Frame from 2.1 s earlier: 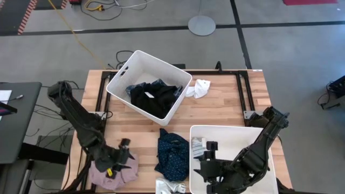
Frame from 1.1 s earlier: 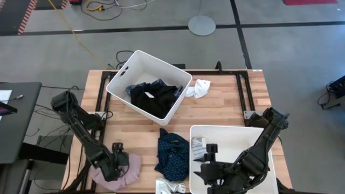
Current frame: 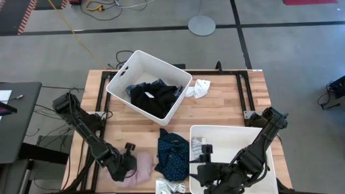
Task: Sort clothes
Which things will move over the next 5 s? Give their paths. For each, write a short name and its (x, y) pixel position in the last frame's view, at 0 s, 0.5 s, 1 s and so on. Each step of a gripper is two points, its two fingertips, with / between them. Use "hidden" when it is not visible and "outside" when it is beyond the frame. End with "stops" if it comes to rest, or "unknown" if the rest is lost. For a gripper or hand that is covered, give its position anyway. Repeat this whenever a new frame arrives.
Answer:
pink garment: (129, 169) (136, 160) (137, 158) (137, 156) (138, 153) (138, 149) (138, 153) (135, 154) (136, 155) (135, 136) (137, 107)
robot's left gripper: (136, 162)/(135, 163) (141, 152)/(141, 153) (140, 151)/(140, 152) (140, 151)/(140, 152) (140, 154)/(140, 155) (136, 146)/(135, 148) (133, 149)/(133, 150) (133, 150)/(133, 151) (135, 153)/(135, 154) (135, 141)/(135, 142) (133, 103)/(133, 104)
robot's right gripper: (189, 174)/(188, 162) (175, 181)/(173, 169) (159, 176)/(157, 165) (148, 173)/(146, 162) (147, 169)/(146, 158) (148, 164)/(148, 152) (152, 159)/(153, 147) (141, 160)/(142, 144) (137, 152)/(138, 146) (136, 139)/(136, 139) (141, 101)/(141, 101)

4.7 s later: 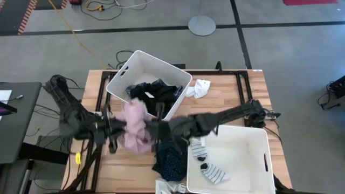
pink garment: (135, 127) (139, 93) (150, 77) (152, 77) (153, 78) (154, 78) (154, 80) (153, 82) stops
robot's left gripper: (134, 125)/(135, 126) (134, 89)/(135, 90) (147, 64)/(147, 65) (152, 69)/(153, 71) (148, 65)/(151, 72) (134, 72)/(135, 82) (128, 88)/(127, 98) (128, 90)/(127, 100) (128, 90)/(127, 100) (131, 100)/(129, 109) (137, 122)/(132, 132)
robot's right gripper: (137, 124)/(137, 123) (141, 89)/(141, 88) (152, 66)/(152, 65) (167, 77)/(169, 75) (159, 85)/(161, 80) (148, 87)/(151, 82) (150, 91)/(154, 88) (148, 90)/(151, 87) (146, 85)/(148, 79) (160, 121)/(159, 112) (177, 142)/(174, 134)

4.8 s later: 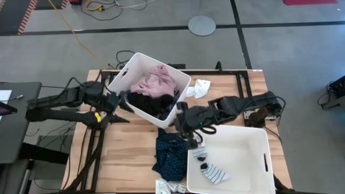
robot's left gripper: (134, 113)/(130, 122) (143, 139)/(137, 148) (151, 148)/(146, 157) (156, 152)/(151, 161) (157, 151)/(152, 160) (162, 153)/(158, 162) (171, 153)/(165, 165) (176, 150)/(170, 163) (173, 157)/(173, 158) (170, 153)/(170, 154) (164, 140)/(164, 142)
robot's right gripper: (170, 135)/(169, 127) (180, 150)/(177, 142) (182, 153)/(179, 145) (185, 159)/(182, 151) (186, 161)/(183, 153) (187, 163)/(183, 155) (187, 164)/(184, 156) (186, 164)/(182, 156) (185, 164)/(182, 156) stops

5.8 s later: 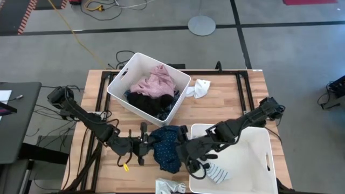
navy dotted garment: (167, 148) (162, 149) (157, 151) (151, 132) (146, 98) (146, 80) (153, 88) (155, 93) stops
robot's left gripper: (161, 143)/(161, 144) (160, 147)/(160, 148) (160, 149)/(160, 150) (153, 140)/(152, 147) (129, 120)/(132, 128) (129, 128)/(130, 136) (134, 139)/(135, 147) (136, 142)/(137, 150) (136, 141)/(137, 149) (137, 144)/(138, 152) (141, 147)/(141, 155)
robot's right gripper: (175, 160)/(170, 146) (164, 149)/(162, 136) (155, 148)/(153, 138) (151, 140)/(151, 137) (144, 96)/(145, 92) (152, 48)/(154, 45) (154, 80)/(155, 76) (153, 88)/(156, 82) (155, 99)/(158, 95) (151, 94)/(154, 90) (158, 83)/(160, 77)

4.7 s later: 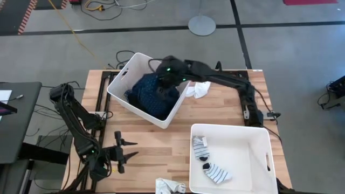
pink garment: hidden (155, 83) hidden hidden hidden (148, 80) stops
navy dotted garment: (155, 95) (157, 95) (155, 98) (152, 99) (148, 99) (144, 99) stops
white perforated laundry basket: (149, 89) (149, 89) (149, 89) (146, 89) (142, 89) (140, 89) stops
robot's left gripper: (138, 145)/(138, 152) (143, 150)/(142, 158) (144, 149)/(143, 157) (144, 150)/(143, 158) (144, 150)/(143, 157) (144, 148)/(143, 155) (144, 149)/(143, 156) (145, 150)/(143, 158) (145, 150)/(144, 158) (144, 150)/(142, 157) (142, 146)/(140, 153)
robot's right gripper: (153, 90)/(155, 85) (161, 86)/(163, 79) (152, 90)/(154, 85) (156, 90)/(160, 87) (146, 89)/(151, 86) (142, 88)/(146, 86) (142, 88)/(146, 86) (141, 88)/(146, 86) (141, 88)/(145, 86) (140, 87)/(144, 85) (138, 90)/(142, 88)

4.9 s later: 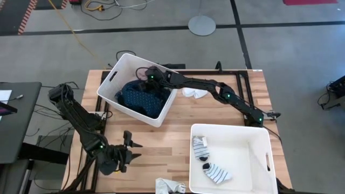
robot's left gripper: (143, 147)/(141, 155) (138, 141)/(137, 148) (137, 138)/(135, 144) (137, 137)/(135, 143) (137, 138)/(135, 144) (136, 144)/(134, 150) (142, 165)/(138, 172) (154, 177)/(148, 185) (160, 179)/(155, 186) (159, 184)/(159, 185) (156, 171)/(156, 171)
robot's right gripper: (138, 88)/(143, 87) (137, 95)/(141, 94) (135, 92)/(137, 89) (145, 104)/(145, 100) (169, 135)/(170, 129) (175, 167)/(173, 158) (177, 177)/(175, 166) (178, 168)/(175, 156) (179, 168)/(176, 155) (180, 167)/(177, 154) (186, 163)/(184, 150)

